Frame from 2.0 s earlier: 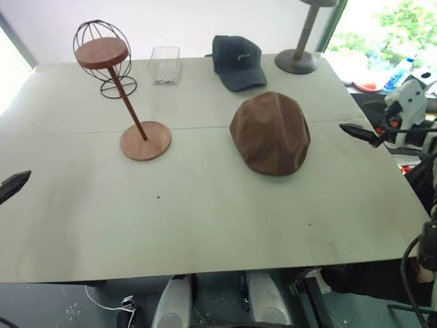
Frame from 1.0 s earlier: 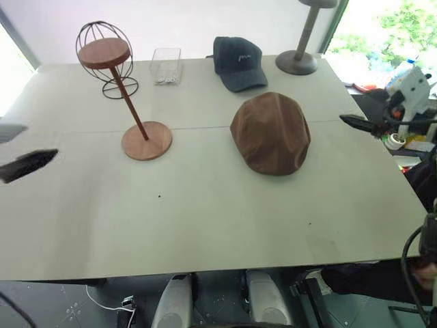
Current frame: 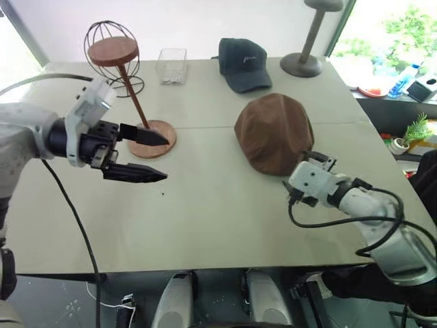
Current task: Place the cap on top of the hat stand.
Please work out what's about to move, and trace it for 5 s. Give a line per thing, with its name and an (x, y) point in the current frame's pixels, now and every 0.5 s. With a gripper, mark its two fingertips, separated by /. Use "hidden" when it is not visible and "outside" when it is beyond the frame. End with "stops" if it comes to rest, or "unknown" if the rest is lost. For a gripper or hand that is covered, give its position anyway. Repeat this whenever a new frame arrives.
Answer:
brown flat cap: (270, 133) (274, 135) (271, 134) (272, 130) (216, 106) (127, 71) (72, 51) (93, 65) (110, 73) stops
left gripper: (168, 176)/(170, 143) (170, 173)/(171, 141) (171, 169)/(170, 139) (165, 157)/(160, 127) outside outside outside outside (23, 83)/(10, 61) (89, 94)/(61, 66) (129, 128)/(115, 83)
right gripper: (279, 179)/(298, 152) (275, 168)/(288, 145) (277, 154)/(283, 140) (277, 148)/(281, 141) (228, 117)/(231, 112) (145, 77)/(147, 71) (94, 52)/(96, 44) (115, 76)/(113, 47) (146, 101)/(144, 55) (201, 113)/(211, 64) (259, 109)/(265, 77)

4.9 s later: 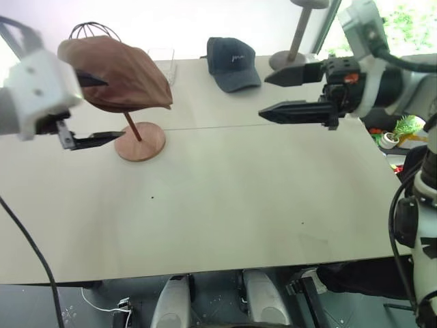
brown flat cap: (112, 74) (111, 72) (107, 70) (106, 55) (99, 29) (81, 24) (89, 67) (97, 83) (102, 84) (101, 82) (87, 87)
left gripper: (126, 132)/(109, 83) (145, 114)/(139, 83) (143, 106)/(141, 98) (129, 77)/(127, 69) (118, 47)/(116, 37) (79, 48)/(73, 37) (82, 92)/(68, 78) (95, 112)/(62, 74) (85, 120)/(45, 87) (67, 108)/(58, 97) (53, 103)/(48, 95)
right gripper: (258, 113)/(264, 80) (263, 94)/(272, 68) (269, 97)/(273, 66) (268, 95)/(273, 63) (266, 98)/(272, 67) (274, 92)/(278, 61) (276, 79)/(280, 49) (270, 75)/(273, 46) (269, 71)/(273, 44) (271, 66)/(276, 39) (272, 73)/(277, 46)

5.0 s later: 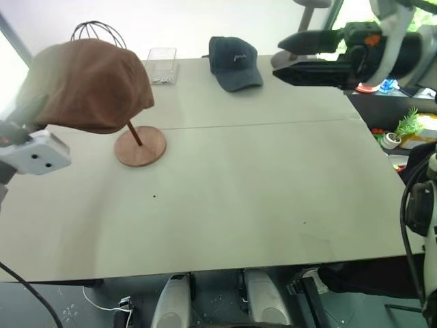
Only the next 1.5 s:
brown flat cap: (87, 87) (99, 90) (102, 90) (94, 93)
left gripper: (53, 103)/(48, 95) (75, 125)/(42, 91) (66, 162)/(31, 137) outside

